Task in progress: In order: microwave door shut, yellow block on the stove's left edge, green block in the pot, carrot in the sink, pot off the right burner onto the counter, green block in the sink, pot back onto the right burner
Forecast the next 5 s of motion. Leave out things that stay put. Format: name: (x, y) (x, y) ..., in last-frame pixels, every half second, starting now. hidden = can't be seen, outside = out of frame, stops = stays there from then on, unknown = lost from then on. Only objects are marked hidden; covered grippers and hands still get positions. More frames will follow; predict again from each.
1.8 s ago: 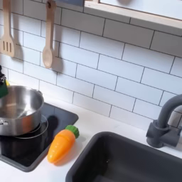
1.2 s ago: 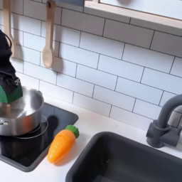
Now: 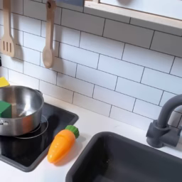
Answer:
gripper: outside outside outside outside (0, 80) (8, 89) (5, 92) (5, 95) outside outside outside

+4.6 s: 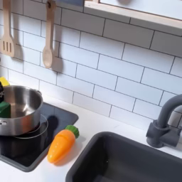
gripper: outside outside outside outside (0, 73) (1, 70) outside (10, 87) (27, 102) (40, 114) (49, 121)

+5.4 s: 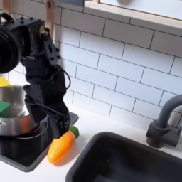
orange toy carrot: (63, 144) (63, 144) (63, 144) (63, 144) (63, 144) (63, 144) (63, 144) (60, 144) (60, 144) (67, 141) (86, 138)
gripper: (49, 123) (49, 123) (62, 126) (66, 136) (65, 139) (66, 137) (64, 136) (60, 140) (59, 147) (63, 144) (83, 143)

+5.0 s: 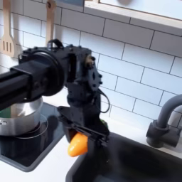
orange toy carrot: (86, 138) (109, 152) (110, 173) (111, 181) stops
gripper: (83, 143) (109, 153) (117, 159) (116, 159) (100, 141) (82, 126) (57, 115) (37, 113) (26, 111) (17, 104) (13, 98)

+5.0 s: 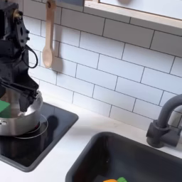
green block: (2, 110) (2, 110) (2, 110) (2, 110) (3, 111) (3, 111) (3, 111) (5, 113) (9, 115) (16, 119) (24, 123)
steel pot: (14, 110) (14, 110) (14, 110) (14, 110) (15, 111) (15, 111) (15, 111) (17, 113) (21, 115) (27, 119) (35, 124)
gripper: (13, 98) (14, 96) (17, 96) (19, 98) (20, 101) (20, 103) (21, 104) (23, 106) (30, 109) (38, 113) (46, 119)

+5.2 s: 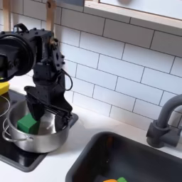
green block: (28, 125) (36, 127) (47, 131) (48, 132) (48, 132) (47, 135) (44, 136) (42, 136) stops
steel pot: (39, 126) (47, 128) (58, 132) (59, 133) (59, 133) (57, 134) (55, 135) stops
gripper: (51, 121) (59, 125) (70, 130) (75, 132) (75, 132) (75, 134) (73, 128) (70, 119) (57, 123) (51, 132) (48, 131)

